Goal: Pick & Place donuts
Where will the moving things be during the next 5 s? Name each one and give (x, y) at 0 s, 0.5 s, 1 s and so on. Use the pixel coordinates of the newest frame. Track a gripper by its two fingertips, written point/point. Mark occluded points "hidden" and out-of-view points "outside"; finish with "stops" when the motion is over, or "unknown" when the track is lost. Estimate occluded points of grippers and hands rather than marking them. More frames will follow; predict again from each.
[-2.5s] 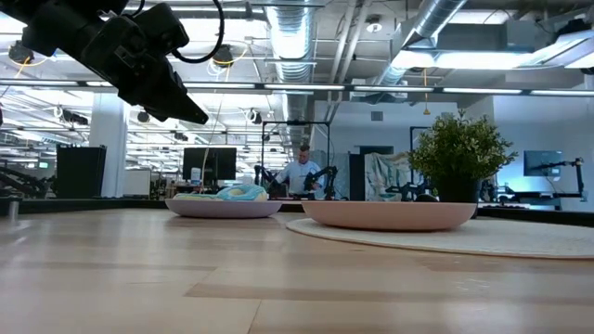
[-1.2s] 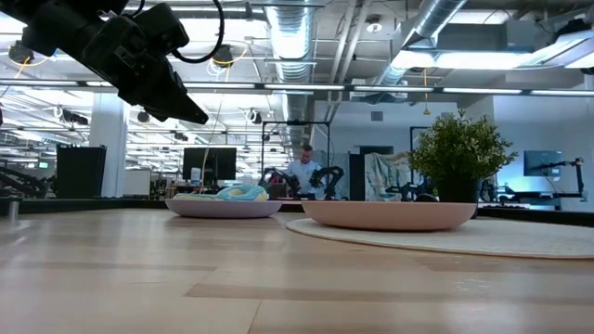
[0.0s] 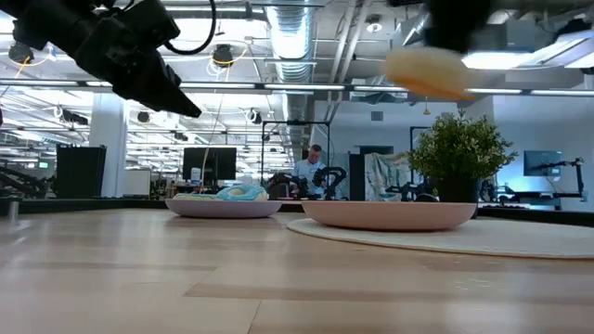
large cream donut: (431, 73) (284, 92) (232, 140) (227, 165) (225, 166) (221, 170) (217, 182) stops
robot's left gripper: (201, 113)/(201, 113) (182, 108)/(182, 108) (174, 110)/(174, 110) (174, 110)/(174, 110) (175, 109)/(175, 109) (174, 109)/(174, 109) (175, 109)/(175, 109) (175, 109)/(175, 109) (184, 78)/(184, 78) (208, 97)/(208, 97) (152, 76)/(152, 76)
robot's right gripper: (424, 88)/(423, 95) (276, 93)/(283, 97) (234, 145)/(242, 148) (228, 166)/(241, 170) (230, 168)/(246, 172) (225, 166)/(240, 171) (228, 156)/(242, 160) (272, 116)/(277, 122) (389, 118)/(390, 124) (460, 143)/(459, 146) (470, 153)/(467, 156)

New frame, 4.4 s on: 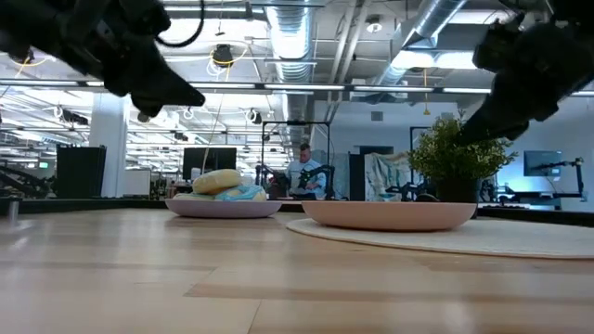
robot's left gripper: (204, 99)/(204, 99) (168, 87)/(168, 87) (87, 82)/(87, 81) (25, 116)/(30, 100) outside outside outside outside outside outside (234, 135)/(251, 123)
robot's right gripper: (458, 140)/(456, 144) (466, 152)/(464, 155) (489, 152)/(484, 155) (507, 147)/(499, 150) (535, 124)/(524, 130) (536, 120)/(525, 126) (539, 120)/(527, 127) (545, 118)/(533, 125) stops

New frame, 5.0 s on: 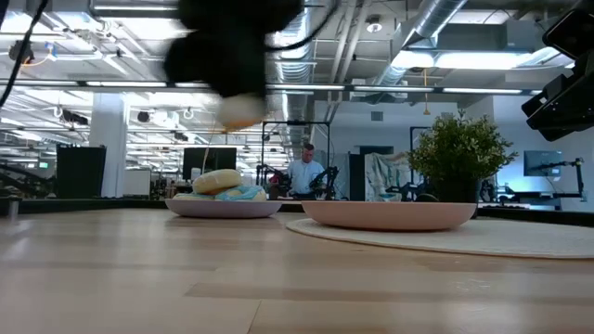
small white-iced donut: (241, 111) (377, 156) (404, 194) (399, 203) hidden hidden hidden hidden hidden hidden hidden
robot's left gripper: (234, 135)/(251, 123) (396, 138)/(414, 128) (405, 199)/(422, 196) (404, 205)/(422, 201) (398, 207)/(424, 201) (402, 146)/(425, 138) (375, 113)/(387, 109) (287, 191)/(281, 210) (229, 161)/(222, 161) (176, 160)/(166, 148) (213, 162)/(209, 157)
robot's right gripper: (545, 118)/(533, 125) (545, 118)/(533, 125) (546, 126)/(534, 132) (551, 126)/(538, 133) (552, 126)/(539, 133) (551, 126)/(539, 133) (545, 117)/(533, 124) (541, 91)/(529, 101) (505, 71)/(491, 94) (533, 72)/(490, 111) (539, 80)/(493, 118)

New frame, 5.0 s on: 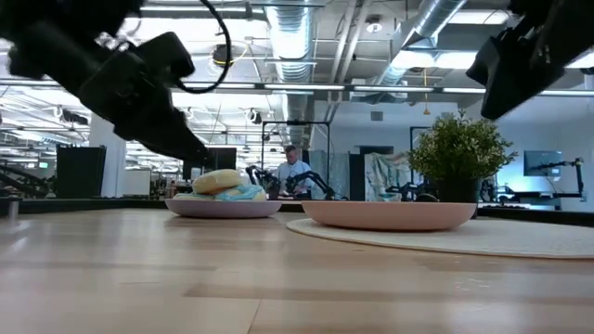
robot's left gripper: (213, 162)/(209, 157) (189, 132)/(180, 118) (165, 114)/(155, 102) (157, 90)/(141, 77) stops
robot's right gripper: (539, 80)/(493, 118) (550, 96)/(508, 130) (567, 103)/(520, 136) (580, 92)/(529, 130) outside/(537, 118) outside outside outside outside outside (449, 105)/(442, 112)

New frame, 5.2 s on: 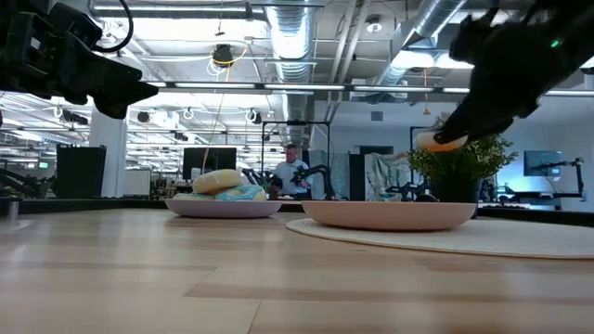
small golden iced donut: (441, 140) hidden hidden hidden (427, 166) hidden hidden hidden hidden hidden hidden
robot's right gripper: (440, 142)/(439, 148) (414, 189)/(417, 193) (414, 206)/(419, 209) (415, 203)/(420, 206) (421, 161)/(426, 169) (412, 192)/(418, 197) (408, 203)/(418, 205) (411, 164)/(421, 173) (461, 138)/(458, 148) (453, 95)/(453, 95) (463, 101)/(463, 101)

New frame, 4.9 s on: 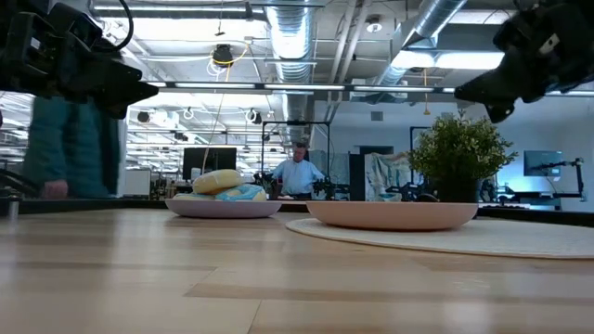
robot's right gripper: (455, 94)/(455, 94) (478, 88)/(478, 88) (480, 99)/(480, 99) (485, 131)/(485, 131) stops

